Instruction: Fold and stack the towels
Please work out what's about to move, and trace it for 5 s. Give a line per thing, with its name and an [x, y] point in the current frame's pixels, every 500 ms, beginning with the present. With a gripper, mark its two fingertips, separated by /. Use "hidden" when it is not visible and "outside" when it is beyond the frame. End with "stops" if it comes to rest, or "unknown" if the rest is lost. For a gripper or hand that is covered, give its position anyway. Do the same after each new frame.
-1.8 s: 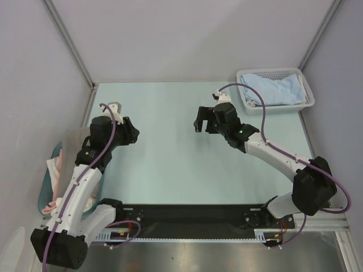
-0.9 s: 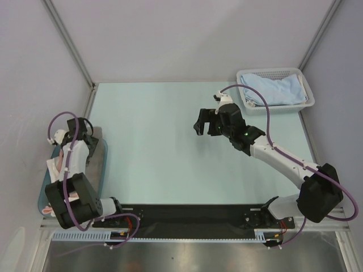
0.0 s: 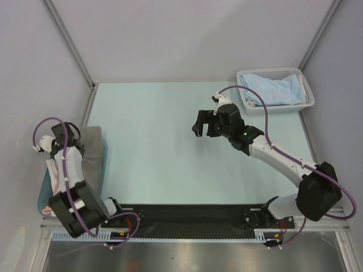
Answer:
gray towel: [83, 160] [93, 133] [173, 118] [182, 145] [186, 157] [185, 157] [183, 157] stops
robot's left gripper: [78, 158]/[78, 158] [98, 89]/[98, 89] [151, 98]/[151, 98] [191, 168]/[191, 168] [185, 160]/[192, 163] [164, 146]/[173, 146] [172, 143]/[182, 143] [166, 157]/[175, 157] [162, 165]/[172, 165] [174, 162]/[184, 161] [183, 155]/[190, 151]
robot's right gripper: [193, 128]/[210, 127] [193, 128]/[210, 127] [206, 120]/[224, 121] [215, 119]/[233, 122] [206, 129]/[223, 132] [198, 147]/[213, 145] [192, 161]/[198, 159] [194, 183]/[205, 176] [194, 168]/[207, 162] [199, 152]/[207, 151] [199, 138]/[206, 138]

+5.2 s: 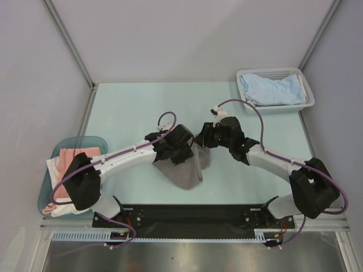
gray towel: [184, 160] [184, 160] [184, 160] [184, 160] [184, 159] [183, 154] [183, 129] [182, 102] [178, 94] [178, 101] [187, 111]
robot's left gripper: [184, 160]/[192, 156] [187, 162]/[197, 156] [191, 161]/[194, 159] [186, 161]/[186, 161] [182, 161]/[182, 161] [173, 151]/[173, 151] [151, 90]/[151, 90] [136, 44]/[136, 44] [105, 32]/[105, 32] [108, 10]/[108, 10] [156, 35]/[156, 35]
robot's right gripper: [194, 140]/[201, 139] [191, 142]/[197, 141] [190, 143]/[196, 142] [191, 145]/[197, 144] [190, 147]/[194, 146] [191, 145]/[191, 145] [209, 83]/[209, 83] [240, 39]/[240, 39] [262, 21]/[262, 21] [247, 2]/[247, 2] [228, 34]/[228, 34]

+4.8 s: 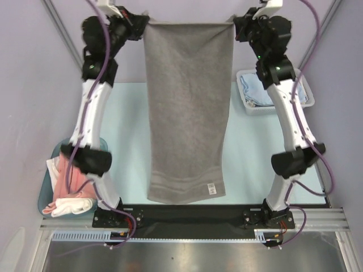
gray towel: [188, 111] [186, 110] [186, 121] [185, 128] [185, 131] [185, 132] [185, 134] [185, 136] [185, 137] stops
robot's left gripper: [147, 16]/[147, 16] [158, 46]/[158, 46] [160, 72]/[160, 72] [157, 108]/[157, 108] [158, 130]/[158, 130] [156, 128]/[156, 128] [155, 136]/[155, 136] [156, 146]/[156, 146] [156, 143]/[156, 143] [155, 142]/[155, 142] [159, 157]/[159, 157]
robot's right gripper: [235, 18]/[235, 18] [224, 48]/[224, 48] [225, 71]/[225, 71] [217, 113]/[217, 113] [215, 124]/[215, 124] [218, 120]/[218, 120] [218, 132]/[218, 132] [219, 139]/[219, 139] [220, 135]/[220, 135] [222, 138]/[222, 138] [222, 154]/[222, 154]

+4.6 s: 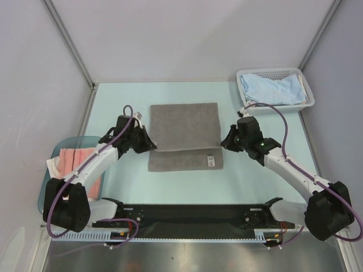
gray towel: [185, 138] [186, 139] [186, 141] [187, 142] [187, 142] [187, 142] [187, 142] [187, 142] [187, 144] [187, 143] [187, 125]
robot's left gripper: [156, 147]/[156, 147] [160, 160]/[160, 160] [160, 163]/[161, 163] [155, 165]/[160, 164] [153, 167]/[158, 166] [156, 166]/[156, 166] [156, 157]/[156, 157] [152, 151]/[152, 151] [151, 164]/[151, 164] [153, 157]/[153, 157] [152, 73]/[152, 73]
robot's right gripper: [222, 144]/[222, 144] [222, 157]/[222, 157] [223, 164]/[225, 164] [225, 163]/[231, 165] [224, 164]/[230, 166] [225, 164]/[226, 164] [225, 155]/[225, 155] [227, 151]/[227, 151] [227, 164]/[227, 164] [227, 156]/[227, 156] [225, 71]/[225, 71]

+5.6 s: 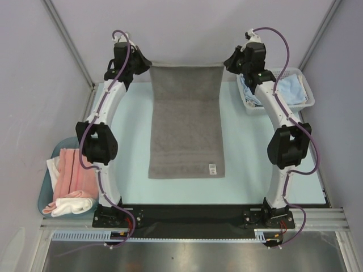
gray towel: [187, 122] [187, 129] [186, 136] [186, 142] [187, 144] [187, 144] [187, 145] [187, 147] [187, 148] stops
robot's left gripper: [150, 63]/[150, 63] [148, 79]/[148, 79] [145, 94]/[145, 94] [146, 108]/[146, 108] [146, 123]/[146, 123] [150, 148]/[150, 148] [151, 165]/[151, 165] [151, 164]/[151, 164] [149, 158]/[149, 158] [150, 174]/[150, 174] [149, 175]/[150, 174]
robot's right gripper: [226, 63]/[226, 63] [229, 78]/[229, 78] [227, 92]/[227, 92] [229, 106]/[229, 106] [227, 125]/[227, 125] [227, 145]/[227, 145] [225, 168]/[225, 168] [226, 167]/[226, 167] [228, 161]/[228, 161] [228, 178]/[228, 178] [223, 181]/[230, 182]

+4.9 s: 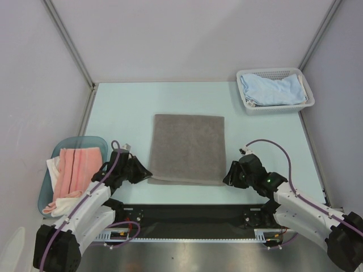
gray towel: [188, 150] [188, 150] [188, 150] [188, 150] [188, 150] [189, 146] [190, 138] [190, 139] [189, 148] [189, 151] [189, 152]
robot's left gripper: [150, 175]/[151, 174] [145, 145]/[151, 141] [151, 124]/[157, 121] [152, 119]/[158, 118] [154, 117]/[159, 116] [158, 117]/[158, 117] [159, 104]/[159, 104] [155, 104]/[155, 104] [152, 129]/[152, 129] [150, 138]/[150, 138] [150, 144]/[150, 144]
robot's right gripper: [224, 181]/[229, 182] [227, 145]/[236, 149] [218, 120]/[225, 123] [218, 120]/[225, 122] [220, 117]/[225, 119] [222, 118]/[222, 118] [224, 106]/[224, 106] [227, 105]/[227, 105] [228, 126]/[228, 126] [227, 140]/[227, 140] [228, 144]/[228, 144]

